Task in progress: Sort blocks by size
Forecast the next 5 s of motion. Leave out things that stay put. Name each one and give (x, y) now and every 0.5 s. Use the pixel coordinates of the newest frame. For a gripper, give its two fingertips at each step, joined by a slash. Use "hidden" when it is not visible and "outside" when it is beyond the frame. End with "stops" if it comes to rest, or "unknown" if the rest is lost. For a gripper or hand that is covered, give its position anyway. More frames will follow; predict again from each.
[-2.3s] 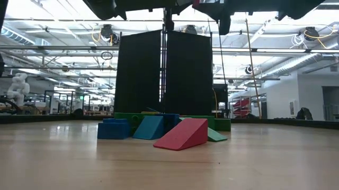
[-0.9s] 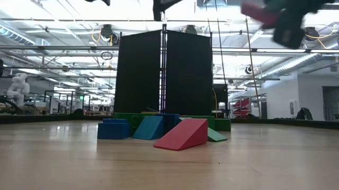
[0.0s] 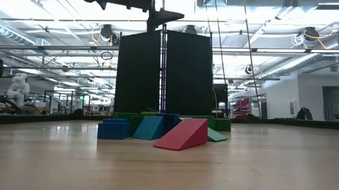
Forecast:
robot's left gripper: (185, 7)/outside (173, 37)/(177, 24) (158, 88)/(162, 85) (149, 109)/(149, 110) (145, 114)/(146, 115) (166, 71)/(169, 70) outside outside outside outside outside
robot's right gripper: outside outside outside outside outside outside outside/(253, 21) outside outside outside outside

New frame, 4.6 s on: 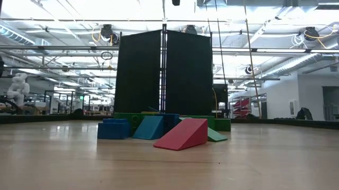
teal block: (154, 115) (154, 115) (154, 115) hidden hidden (162, 116) (160, 88) (77, 29) hidden hidden hidden
yellow block: (150, 119) (150, 119) (150, 119) (149, 113) (148, 108) (140, 115) (136, 119) stops
robot's left gripper: outside outside (179, 38)/(177, 21) (170, 59)/(167, 45) (162, 103)/(159, 103) (158, 112)/(156, 112) (166, 82)/(166, 81) (72, 21)/(66, 12) outside outside (66, 20)/(46, 5)

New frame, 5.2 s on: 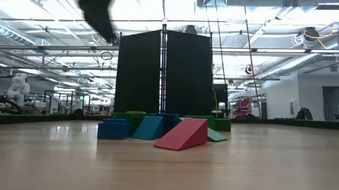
green block: hidden hidden hidden hidden (107, 96) (37, 25) hidden hidden hidden hidden hidden
robot's left gripper: (116, 36)/(120, 31) (130, 79)/(134, 78) (125, 102)/(128, 102) (124, 121)/(125, 122) (109, 103)/(110, 101) outside outside outside (118, 39)/(121, 31) (137, 90)/(146, 81) (139, 104)/(151, 98)

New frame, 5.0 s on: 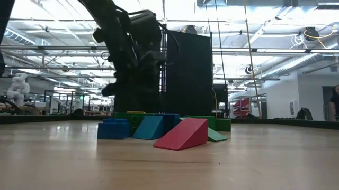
robot's left gripper: (139, 104)/(151, 98) (150, 95)/(156, 91) (150, 92)/(143, 94) (151, 92)/(139, 96) (145, 113)/(132, 117) (140, 114)/(140, 114) (160, 98)/(159, 99) (163, 90)/(159, 86) (161, 96)/(159, 93) (159, 111)/(156, 111) (156, 108)/(155, 108)

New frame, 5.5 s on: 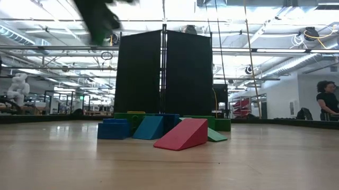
yellow block: (136, 119) (136, 119) (136, 119) (136, 119) (136, 119) (136, 119) (136, 119) (136, 119) (136, 119) (135, 118) (132, 113)
robot's left gripper: (93, 26)/(89, 21) outside outside (109, 28)/(98, 22) (137, 70)/(148, 63) (127, 88)/(143, 82) (134, 91)/(147, 85) (143, 77)/(132, 75) (136, 89)/(118, 89) (143, 93)/(125, 96) (149, 104)/(131, 108)

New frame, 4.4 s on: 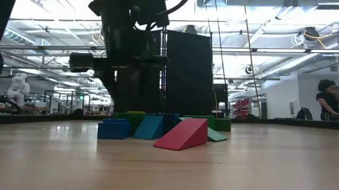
yellow block: (136, 119) (132, 113) hidden (150, 119) hidden hidden hidden hidden hidden (154, 116) hidden
orange block: hidden hidden hidden hidden (184, 124) (184, 124) (184, 124) hidden hidden (186, 116) (184, 39)
green wedge: (202, 131) (202, 131) (202, 131) (203, 131) (212, 132) (218, 132) stops
green studded brick: (199, 125) (199, 125) (201, 125) (204, 125) (211, 125) (216, 125) (217, 125) (218, 125) stops
robot's left gripper: (140, 94)/(121, 96) (143, 104)/(124, 107) (152, 105)/(134, 109) (161, 107)/(142, 112) (163, 107)/(159, 108) (171, 96)/(171, 96) (166, 96)/(171, 92) (163, 108)/(173, 103) (158, 131)/(167, 132) (163, 118)/(170, 117) (189, 29)/(194, 21)
robot's right gripper: outside outside outside outside outside outside outside outside outside outside outside/(268, 11)

